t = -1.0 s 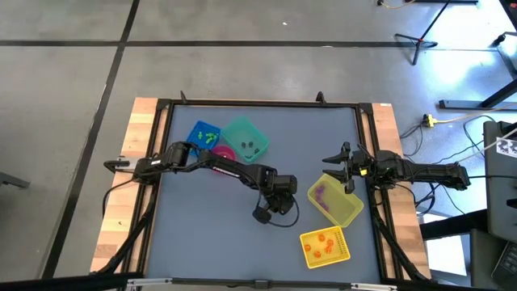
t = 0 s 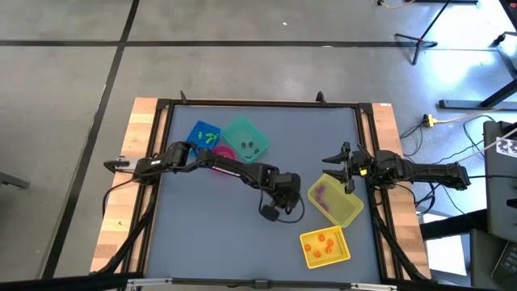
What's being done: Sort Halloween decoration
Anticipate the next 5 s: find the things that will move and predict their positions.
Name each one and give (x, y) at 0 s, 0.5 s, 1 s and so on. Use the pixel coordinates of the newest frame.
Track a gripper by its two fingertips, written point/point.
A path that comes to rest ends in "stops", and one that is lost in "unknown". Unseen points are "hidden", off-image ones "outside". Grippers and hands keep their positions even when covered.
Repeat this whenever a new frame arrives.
robot's left gripper: (290, 204)/(289, 206) (296, 196)/(294, 202) (293, 199)/(291, 204) (291, 200)/(289, 203) (290, 201)/(290, 202) (291, 200)/(291, 200) (284, 197)/(284, 197) (249, 171)/(249, 171) (227, 159)/(227, 159) (224, 156)/(224, 160) (224, 153)/(224, 154)

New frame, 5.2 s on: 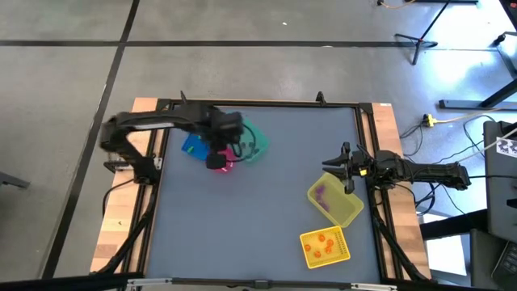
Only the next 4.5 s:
robot's left gripper: (224, 147)/(224, 147) (215, 142)/(215, 142) (204, 145)/(204, 145) (201, 154)/(201, 154) (205, 158)/(205, 158) stops

